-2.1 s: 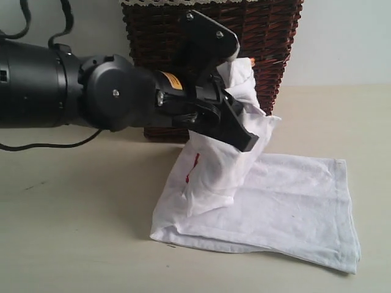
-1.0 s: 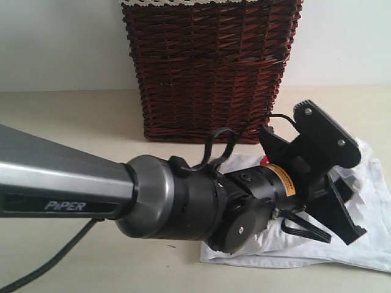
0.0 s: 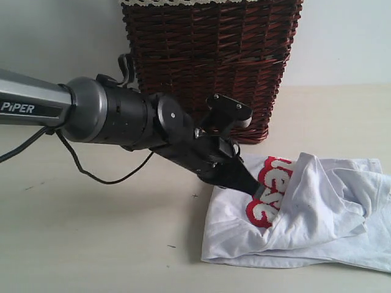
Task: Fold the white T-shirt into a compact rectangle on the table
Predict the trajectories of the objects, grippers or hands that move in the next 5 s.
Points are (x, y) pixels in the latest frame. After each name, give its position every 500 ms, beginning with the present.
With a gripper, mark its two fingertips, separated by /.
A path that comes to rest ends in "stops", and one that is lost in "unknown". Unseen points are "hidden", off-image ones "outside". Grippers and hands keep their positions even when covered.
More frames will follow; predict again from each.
white T-shirt with red logo: (302, 215) (302, 215) (302, 215) (302, 217) (302, 228) (302, 234) stops
robot's left gripper: (244, 179)/(247, 181) (294, 167)/(302, 172) (309, 178)/(326, 187) (326, 203)/(327, 204) (361, 282)/(361, 283) (367, 286)/(368, 288) (363, 283)/(365, 285) (351, 275)/outside (340, 190)/(344, 231) (358, 198)/(353, 226) (350, 119)/(364, 135)

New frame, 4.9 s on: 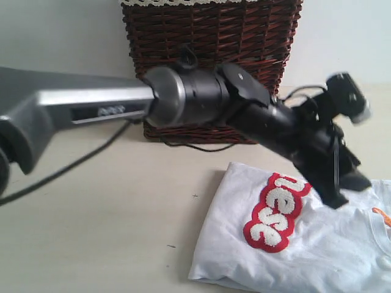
robot's left gripper: (356, 163)/(367, 187) (265, 59)/(265, 59) (56, 50)/(57, 50) outside outside outside outside outside stops
robot's right gripper: outside outside outside outside outside outside outside outside outside (371, 97)/(373, 96) (335, 180)/(338, 172)

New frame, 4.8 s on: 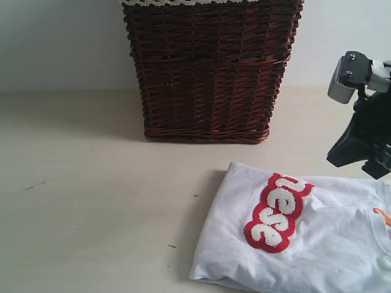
white T-shirt with red logo: (302, 236) (302, 236) (303, 236) (306, 231) (308, 226) (309, 223) (309, 223) (309, 221) stops
robot's right gripper: (330, 159)/(330, 159) (336, 211)/(343, 189) (353, 252)/(353, 238) (352, 213)/(352, 212) (342, 197)/(347, 185) (343, 168)/(355, 144) outside/(371, 252) (381, 283)/(375, 264) (372, 251)/(372, 250) (384, 253)/(380, 212) (352, 201)/(362, 169)

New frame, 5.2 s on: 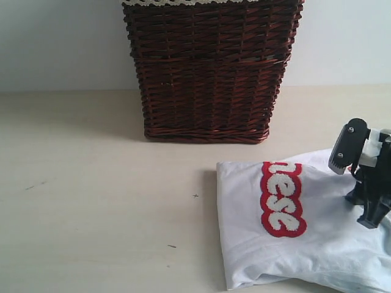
robot's right gripper: (347, 201)/(358, 177) (362, 143)/(375, 128) outside outside outside outside outside outside stops

